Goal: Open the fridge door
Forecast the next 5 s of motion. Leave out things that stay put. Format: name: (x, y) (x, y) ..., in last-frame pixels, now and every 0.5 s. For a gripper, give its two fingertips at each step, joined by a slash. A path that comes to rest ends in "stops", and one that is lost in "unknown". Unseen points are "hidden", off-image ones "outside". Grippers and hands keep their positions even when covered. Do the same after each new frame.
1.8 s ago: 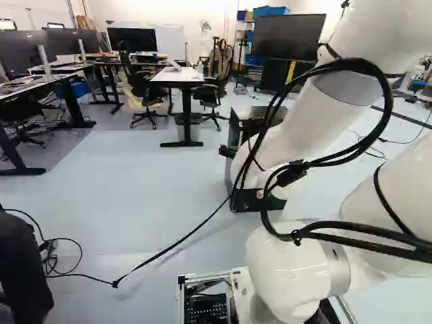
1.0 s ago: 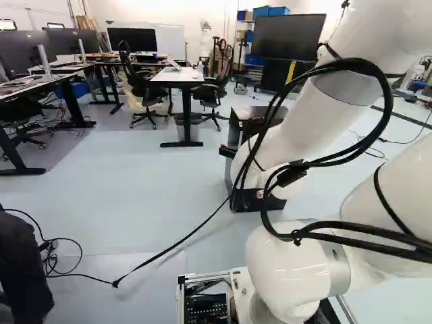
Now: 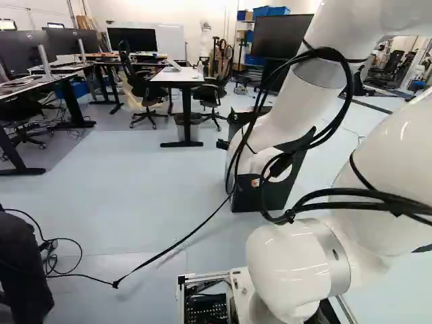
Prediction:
robot gripper: (238, 116)/(267, 116) (234, 112)/(261, 113) (231, 111)/(257, 113) (231, 111)/(253, 116) (231, 111)/(250, 119) (231, 111)/(245, 122) (229, 112)/(239, 126) (228, 114)/(233, 130) (228, 118)/(230, 134) (230, 123)/(230, 138) (232, 125)/(232, 141)

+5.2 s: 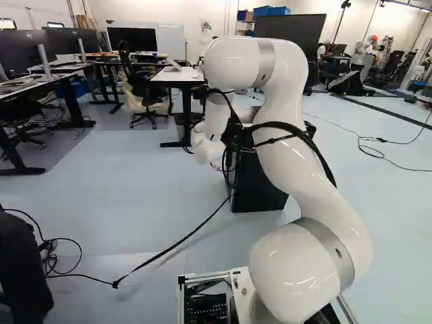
black mini fridge door: (268, 167) (268, 167) (268, 167) (268, 167) (268, 167) (268, 167) (268, 168) (270, 171) (272, 174) (275, 178) (280, 183)
robot gripper: (234, 126)/(233, 141) (235, 126)/(234, 141) (237, 126)/(236, 140) (243, 126)/(241, 139) (244, 129)/(243, 137) (245, 131)/(244, 136) (247, 133)/(246, 137) (250, 136)/(250, 140) (255, 141)/(255, 145) (263, 147)/(262, 151) (273, 155)/(272, 159)

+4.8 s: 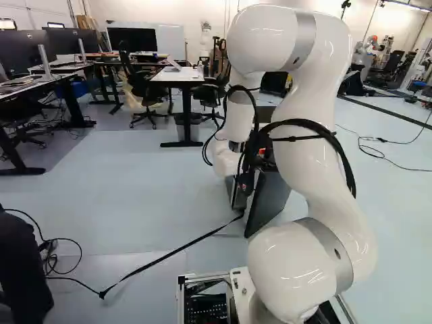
black mini fridge door: (277, 181) (283, 185) (288, 187) (291, 188) (291, 188) (292, 188) (295, 190) (302, 191) (309, 191) (316, 190) (317, 190)
robot gripper: (269, 151)/(268, 155) (279, 160)/(279, 164) (286, 164)/(285, 168) (289, 161)/(287, 172) (290, 157)/(287, 175) (291, 153)/(288, 173) (298, 148)/(295, 167) (306, 142)/(302, 161) (312, 139)/(308, 158) (318, 136)/(314, 154) (318, 136)/(314, 154)

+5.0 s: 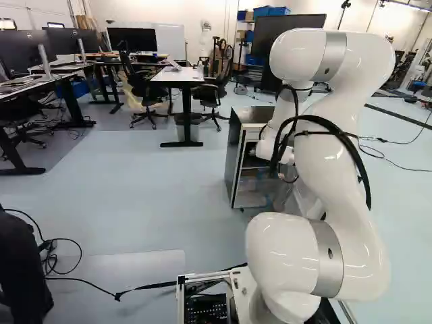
robot gripper: (318, 136)/(314, 154) (319, 136)/(315, 153) (319, 134)/(315, 152) (319, 132)/(315, 149) (320, 132)/(316, 149) (321, 133)/(316, 150) (317, 137)/(312, 155) (313, 142)/(308, 161) (312, 141)/(308, 160) (311, 141)/(308, 160) (308, 136)/(306, 156)

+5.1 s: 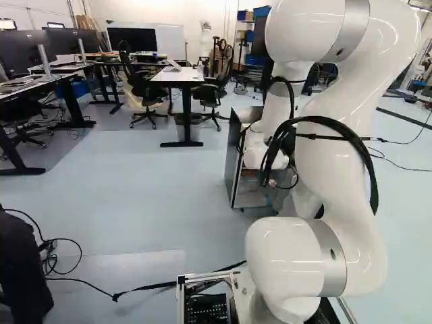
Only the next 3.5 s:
robot gripper: (307, 135)/(305, 155) (296, 128)/(301, 146) (283, 125)/(294, 139) (269, 121)/(287, 131) (258, 118)/(280, 125) (254, 119)/(279, 124) (250, 121)/(277, 122) (247, 122)/(275, 122)

